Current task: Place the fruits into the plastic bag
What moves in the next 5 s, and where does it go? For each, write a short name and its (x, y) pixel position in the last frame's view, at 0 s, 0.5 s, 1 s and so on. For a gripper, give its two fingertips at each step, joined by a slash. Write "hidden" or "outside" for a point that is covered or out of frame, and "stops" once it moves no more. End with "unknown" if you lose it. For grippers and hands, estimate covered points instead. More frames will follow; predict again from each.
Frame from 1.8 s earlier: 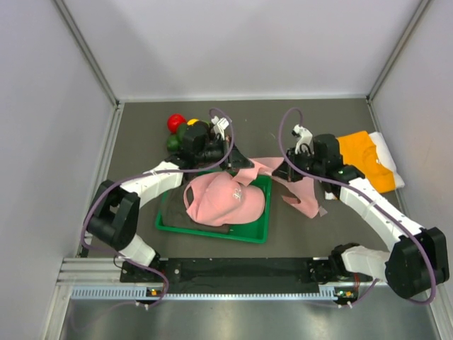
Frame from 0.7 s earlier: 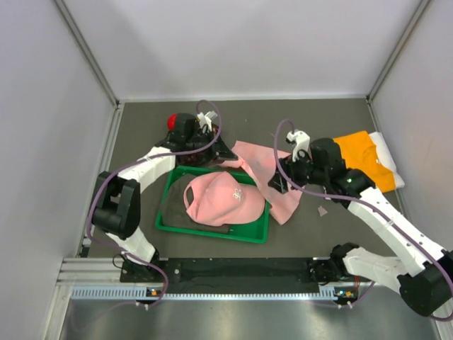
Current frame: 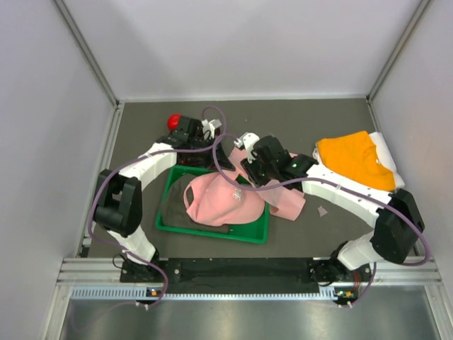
pink plastic bag: (270, 181) (270, 181) (270, 180) (274, 178) (278, 176) stops
robot's left gripper: (235, 169)/(235, 169) (235, 169)/(235, 169) (235, 169)/(235, 169) (226, 166)/(239, 162) (229, 149)/(242, 154) (247, 163)/(254, 165) (251, 164)/(255, 165) (252, 164)/(255, 165) (250, 168)/(254, 169) (249, 165)/(257, 167) (255, 165)/(259, 166)
robot's right gripper: (250, 178)/(255, 174) (246, 175)/(250, 171) (245, 173)/(245, 172) (246, 172)/(246, 172) (252, 159)/(252, 159) (254, 162)/(254, 162) stops

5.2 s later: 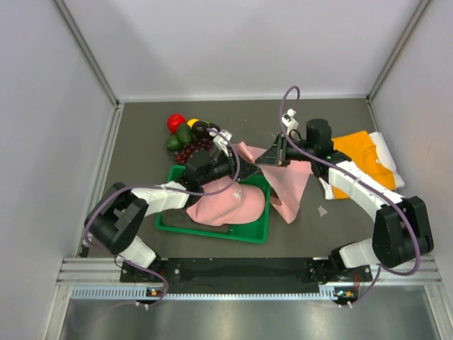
robot's left gripper: (258, 166)/(260, 167) (257, 166)/(262, 168) (259, 165)/(264, 167) (257, 169)/(257, 169) (254, 168)/(254, 168) (257, 171)/(257, 171) (259, 173)/(259, 173) (249, 170)/(254, 172) (252, 171)/(258, 173) (257, 169)/(260, 170) (257, 167)/(257, 167)

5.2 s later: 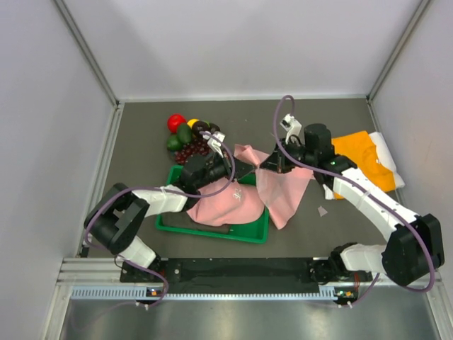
pink plastic bag: (277, 181) (281, 180) (282, 181) (284, 181) (282, 181) (277, 179) (268, 175) (268, 176) (270, 178) stops
robot's left gripper: (256, 166)/(256, 166) (249, 164)/(250, 165) (264, 173)/(269, 175) (265, 167)/(268, 168) (267, 168)/(267, 168) (262, 170)/(262, 170) (238, 163)/(238, 163) (244, 169)/(244, 169) (249, 168)/(249, 168) (250, 170)/(250, 170) (247, 172)/(247, 172)
robot's right gripper: (260, 165)/(260, 165) (270, 164)/(270, 164) (268, 164)/(268, 164) (267, 165)/(267, 165) (268, 164)/(268, 164) (278, 164)/(278, 164) (302, 151)/(302, 151) (254, 169)/(264, 163) (247, 176)/(259, 169) (252, 173)/(255, 171) (256, 170)/(258, 169)

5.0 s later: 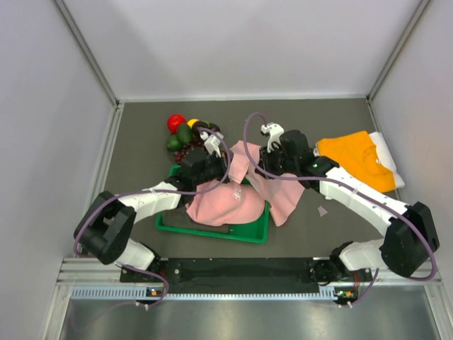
pink plastic bag: (270, 178) (271, 179) (274, 179) (269, 149) (298, 135) (304, 145) (297, 147) (297, 145) (295, 145) (290, 146) (289, 154)
robot's left gripper: (247, 172)/(247, 172) (249, 173)/(249, 173) (248, 174)/(248, 174) (225, 169)/(225, 169) (208, 177)/(208, 177) (226, 182)/(226, 182) (235, 180)/(235, 180) (240, 178)/(243, 178) (242, 164)/(255, 165) (249, 153)/(266, 160) (249, 150)/(270, 163)
robot's right gripper: (256, 170)/(258, 169) (252, 173)/(258, 171) (264, 168)/(264, 168) (306, 121)/(306, 121) (327, 102)/(327, 102) (297, 125)/(297, 125) (290, 130)/(309, 129) (286, 157)/(305, 156) (288, 142)/(292, 142) (298, 138)/(298, 138) (298, 149)/(299, 149)

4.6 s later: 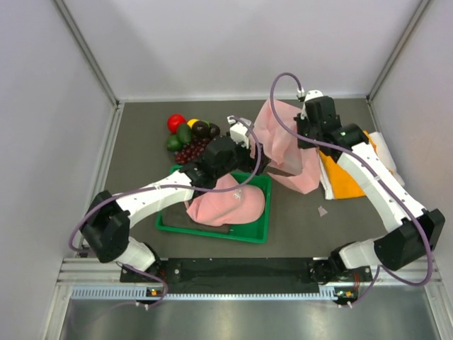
pink plastic bag: (288, 147) (289, 157) (289, 165) (284, 166) (269, 154) (267, 151) (269, 161) (268, 174) (263, 176) (262, 147) (259, 133)
robot's left gripper: (251, 151)/(269, 159) (251, 150)/(271, 164) (270, 152)/(289, 165) (277, 154)/(277, 154) (235, 129)/(235, 129) (221, 126)/(221, 126) (239, 138)/(239, 138) (245, 140)/(245, 140) (250, 142)/(250, 142) (264, 139)/(264, 139) (237, 108)/(237, 108)
robot's right gripper: (299, 139)/(299, 139) (297, 149)/(297, 149) (294, 156)/(294, 156) (299, 158)/(300, 158) (302, 161)/(320, 159) (321, 161)/(345, 162) (306, 152)/(329, 152) (250, 172)/(263, 168) (249, 167)/(264, 166) (240, 133)/(260, 135) (268, 132)/(289, 139)

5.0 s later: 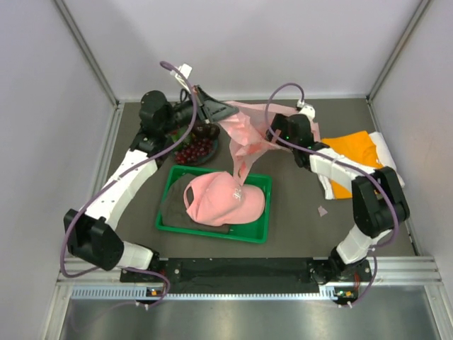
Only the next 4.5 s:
pink plastic bag: (259, 132) (263, 142) (271, 142) (282, 141) (282, 158) (292, 163) (255, 152) (243, 147) (247, 152) (260, 157)
robot's left gripper: (237, 108)/(237, 108) (239, 124)/(239, 124) (238, 127)/(238, 127) (237, 128)/(237, 128) (246, 119)/(246, 119) (246, 128)/(246, 128) (237, 120)/(237, 120) (235, 123)/(235, 123) (234, 127)/(234, 127) (232, 128)/(232, 128)
robot's right gripper: (268, 132)/(289, 139) (266, 145)/(287, 142) (261, 162)/(273, 151) (274, 159)/(280, 135) (231, 159)/(240, 150) (229, 166)/(224, 152) (227, 188)/(236, 184) (221, 201)/(224, 196) (226, 214)/(222, 206) (245, 191)/(241, 174)

